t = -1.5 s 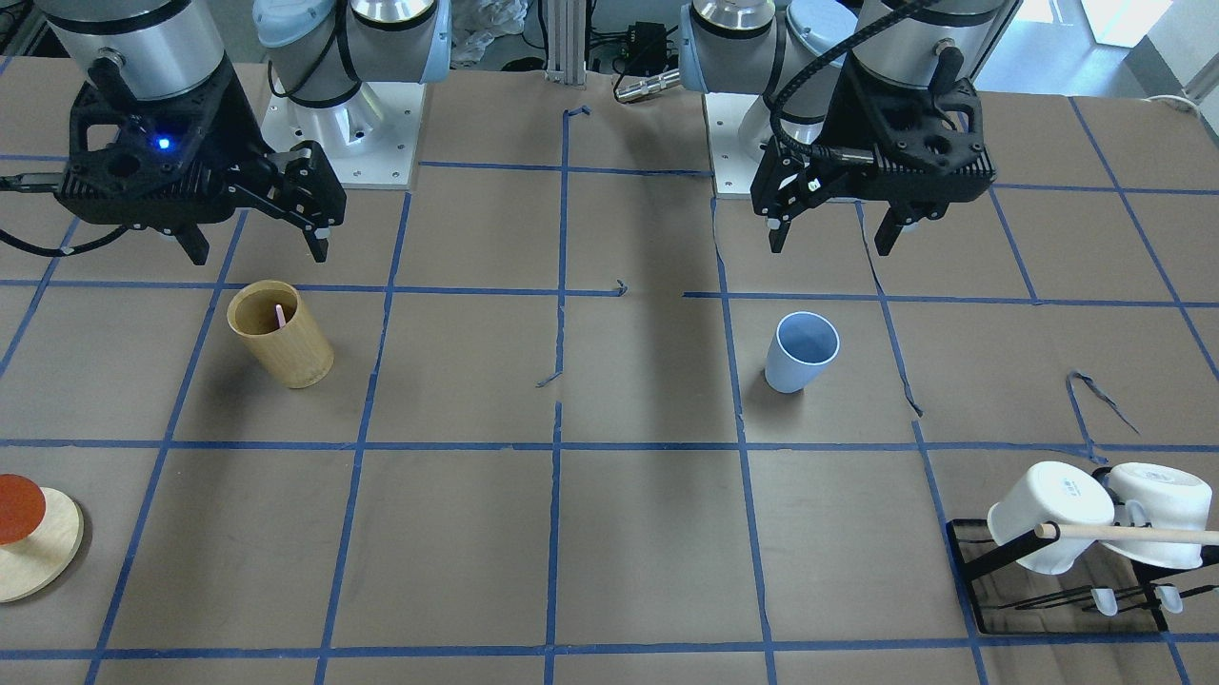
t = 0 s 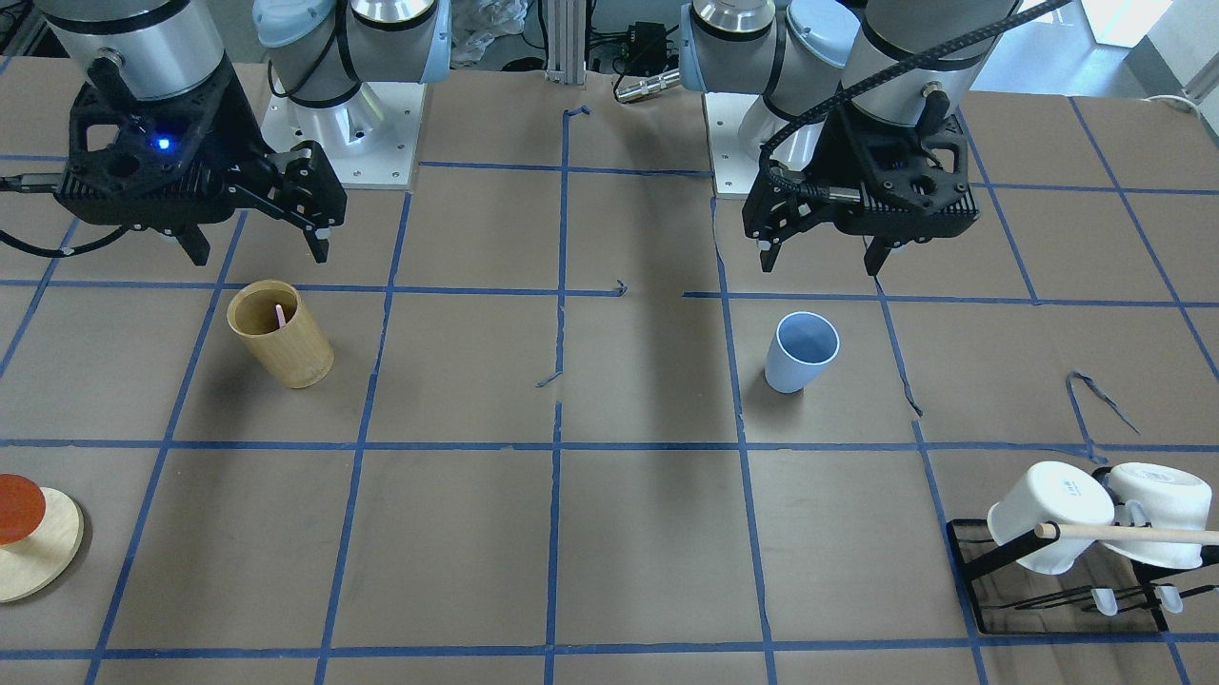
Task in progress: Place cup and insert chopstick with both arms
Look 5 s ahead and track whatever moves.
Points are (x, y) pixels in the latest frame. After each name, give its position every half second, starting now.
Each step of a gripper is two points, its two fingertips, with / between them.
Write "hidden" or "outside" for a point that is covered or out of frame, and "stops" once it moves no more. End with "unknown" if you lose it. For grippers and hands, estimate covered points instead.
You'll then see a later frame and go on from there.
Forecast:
light blue cup: (800, 352) (800, 352) (800, 352) (800, 352) (800, 352) (800, 352) (800, 352) (799, 352) (755, 342) (710, 331) (660, 325)
robot's left gripper: (864, 269)/(769, 266) (863, 268)/(768, 266) (863, 272)/(769, 269) (887, 312)/(804, 306) (873, 355)/(803, 348) (870, 352)/(804, 346) (851, 351)/(807, 346) (821, 349)/(818, 349) (791, 338)/(788, 338) (710, 314)/(706, 314) (628, 293)/(625, 293)

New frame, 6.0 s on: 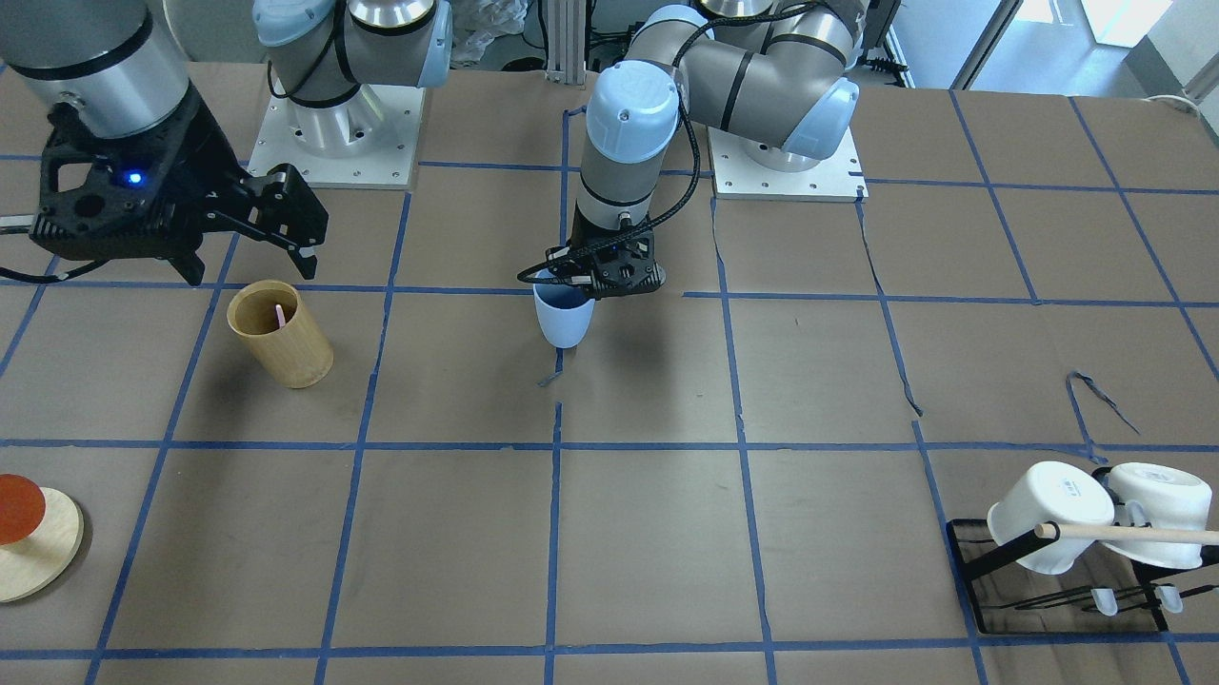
pink chopstick: (286, 337) (286, 337) (286, 337) (286, 337) (286, 337) (286, 337) (283, 330) (269, 294) (254, 257) (271, 235) (374, 253)
robot's left gripper: (593, 294)/(589, 295) (589, 296)/(584, 297) (610, 302)/(559, 307) (715, 321)/(635, 319) (821, 293)/(734, 284) (839, 288)/(750, 273) (846, 287)/(754, 271) (869, 286)/(775, 273) (869, 287)/(775, 274) (864, 283)/(771, 270) (860, 272)/(767, 263)
robot's right gripper: (307, 268)/(203, 274) (281, 273)/(193, 307) (292, 292)/(219, 340) (315, 282)/(254, 325) (297, 292)/(255, 321) (291, 303)/(260, 322) (282, 310)/(272, 317) (257, 296)/(253, 299) (222, 226)/(216, 229) (318, 197)/(312, 201) (493, 262)/(488, 265)

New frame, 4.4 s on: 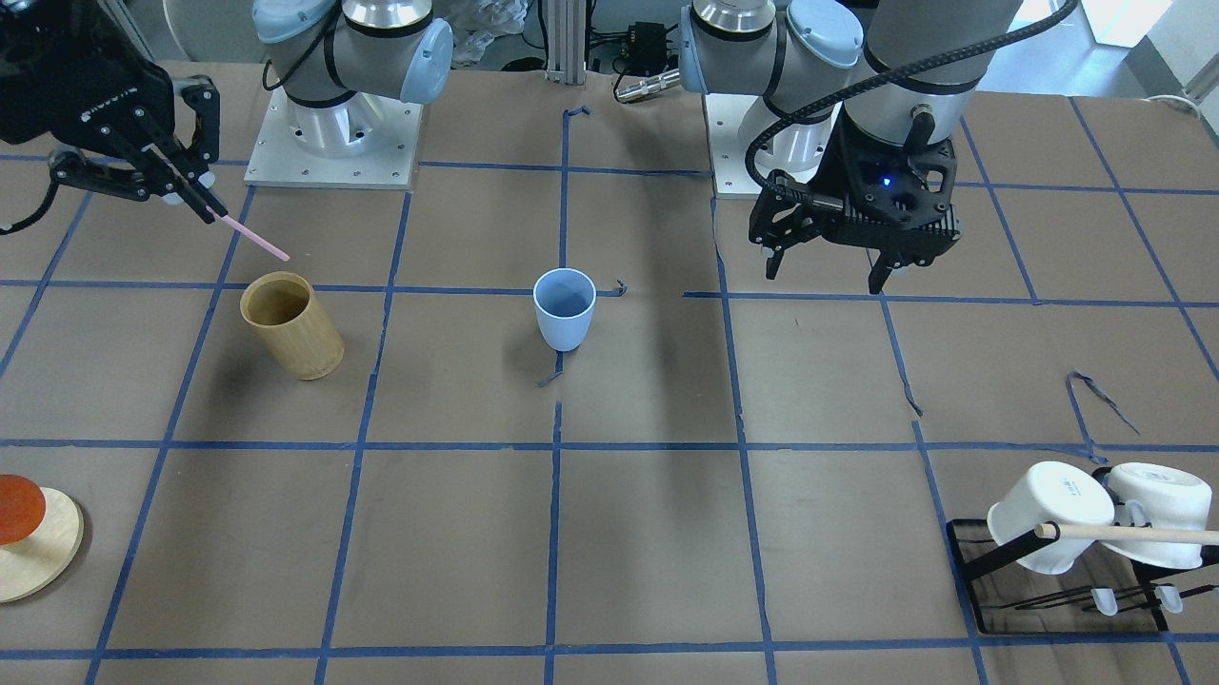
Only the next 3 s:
pink chopstick: (244, 230) (347, 249) (451, 267) (546, 285) (555, 304) (564, 322) (564, 322)
robot's left gripper: (865, 286)/(772, 272) (860, 274)/(768, 264) (861, 265)/(768, 259) (862, 263)/(769, 257) (860, 255)/(768, 251) (859, 250)/(767, 248) (859, 242)/(767, 239)
robot's right gripper: (275, 194)/(270, 197) (455, 244)/(450, 247) (543, 276)/(539, 278) (540, 278)/(536, 280) (543, 271)/(495, 292) (447, 243)/(353, 256) (293, 247)/(187, 241)

